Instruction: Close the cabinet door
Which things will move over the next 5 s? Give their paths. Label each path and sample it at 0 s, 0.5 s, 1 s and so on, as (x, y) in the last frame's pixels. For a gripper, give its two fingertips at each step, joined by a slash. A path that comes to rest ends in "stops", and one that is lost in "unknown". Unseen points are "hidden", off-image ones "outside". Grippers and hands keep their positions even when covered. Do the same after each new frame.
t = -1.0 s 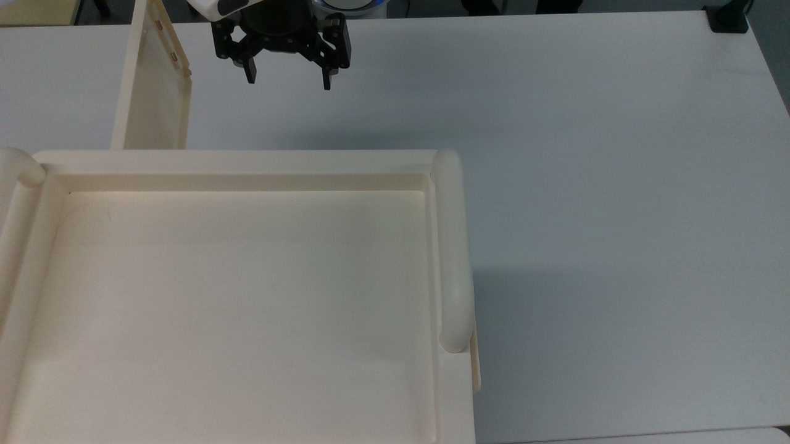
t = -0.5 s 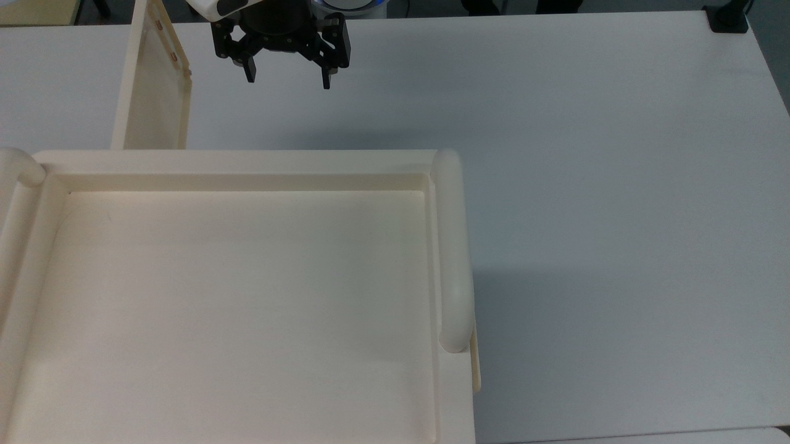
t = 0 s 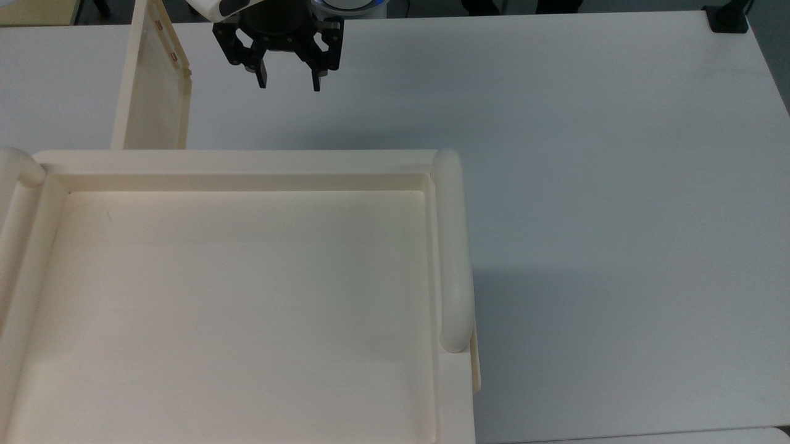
cream cabinet door: (154, 102) (154, 102) (154, 102) (154, 102) (154, 102) (154, 102) (158, 102) (272, 146) hidden hidden hidden
gripper: (266, 83)/(317, 86) (284, 84)/(285, 84) (254, 33)/(254, 33) outside outside (66, 23)/(67, 23) (131, 48)/(132, 48) (193, 100)/(193, 100) (192, 126)/(193, 126) (212, 193)/(213, 193) (217, 197)/(218, 197)

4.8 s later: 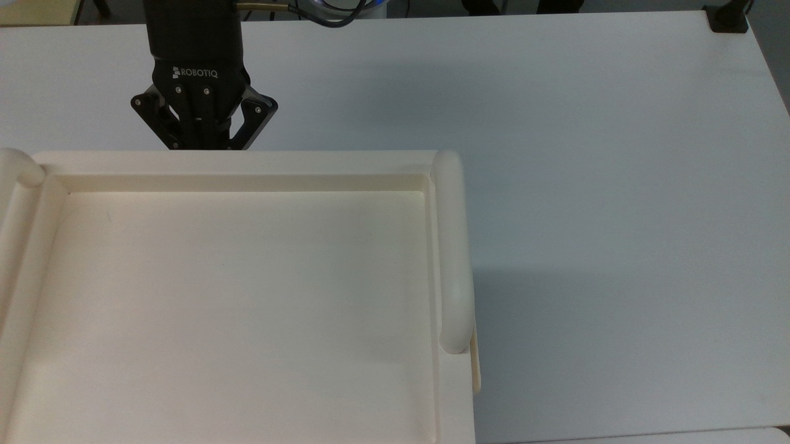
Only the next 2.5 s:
gripper: (214, 198)/(215, 198) (237, 180)/(237, 180) (284, 126)/(284, 126) (293, 67)/(314, 67) (263, 57)/(332, 60) (258, 56)/(329, 60)

